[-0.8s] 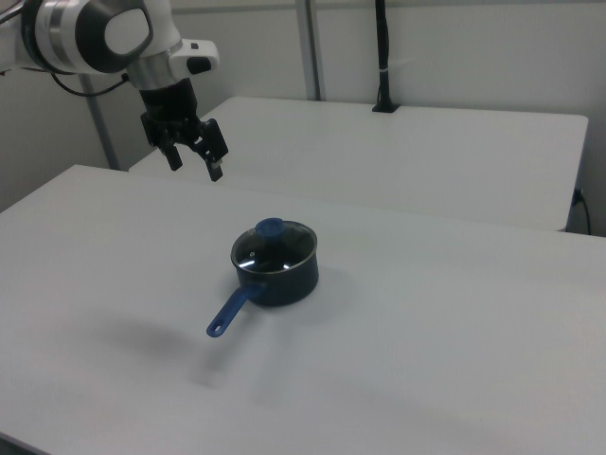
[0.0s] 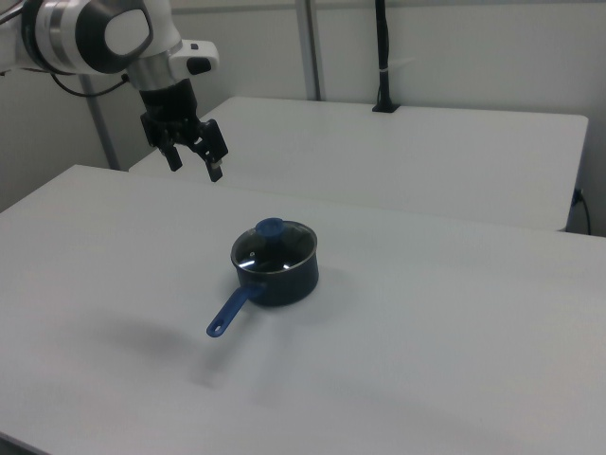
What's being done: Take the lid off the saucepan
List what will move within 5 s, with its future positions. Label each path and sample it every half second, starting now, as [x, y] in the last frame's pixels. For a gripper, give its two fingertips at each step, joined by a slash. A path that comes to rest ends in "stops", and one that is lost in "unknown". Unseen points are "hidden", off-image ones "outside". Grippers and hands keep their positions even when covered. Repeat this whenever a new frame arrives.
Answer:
glass lid with blue knob: [274, 246] [274, 246] [274, 245] [274, 245] [247, 253] [203, 267] [160, 281] [151, 303] [171, 332] [180, 346] [180, 346]
robot gripper: [177, 169]/[217, 179] [210, 198]/[253, 202] [234, 215]/[271, 217] [252, 225]/[278, 226] [233, 237]/[257, 238] [189, 250]/[216, 249] [145, 263]/[175, 261] [134, 281]/[168, 278] [148, 302]/[188, 300] [149, 255]/[190, 257] [138, 164]/[177, 172]

